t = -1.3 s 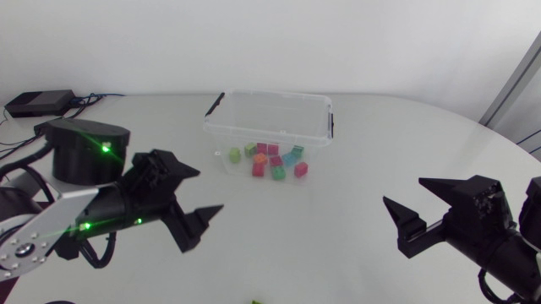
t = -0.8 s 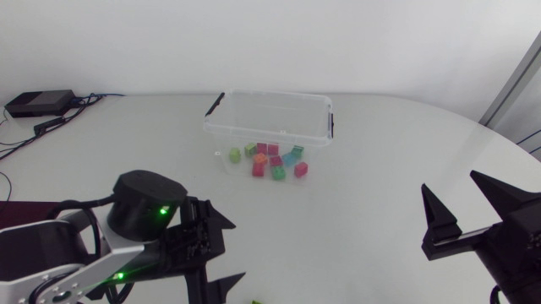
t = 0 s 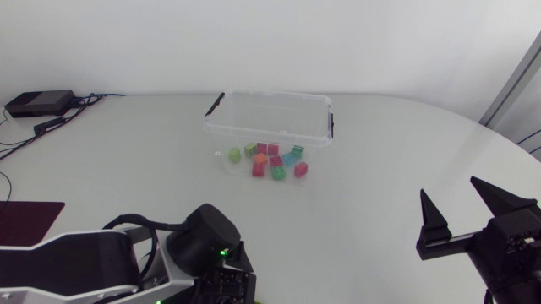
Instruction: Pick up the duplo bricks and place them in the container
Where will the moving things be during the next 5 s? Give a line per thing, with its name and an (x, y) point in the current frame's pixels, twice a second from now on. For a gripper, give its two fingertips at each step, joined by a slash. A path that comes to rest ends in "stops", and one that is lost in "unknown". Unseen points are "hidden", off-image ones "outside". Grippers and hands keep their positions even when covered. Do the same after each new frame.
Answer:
lime green duplo brick: (257, 302) hidden hidden (250, 260) (252, 171) (256, 110) (255, 142) (254, 154) stops
robot's left gripper: (250, 274)/outside (255, 283)/outside (256, 298)/outside outside (246, 176)/(249, 190) (253, 94)/(260, 103) (214, 83)/(239, 100) (115, 79)/(156, 94) (52, 125)/(102, 134) (29, 143)/(85, 151) (42, 164)/(95, 169)
robot's right gripper: (414, 194)/(467, 181) (413, 194)/(465, 181) (413, 194)/(465, 181) (413, 194)/(465, 181) (413, 194)/(465, 181) (413, 194)/(465, 181) (413, 194)/(465, 181) (413, 194)/(465, 181) (394, 198)/(441, 183) (407, 193)/(454, 184) (421, 189)/(469, 186)

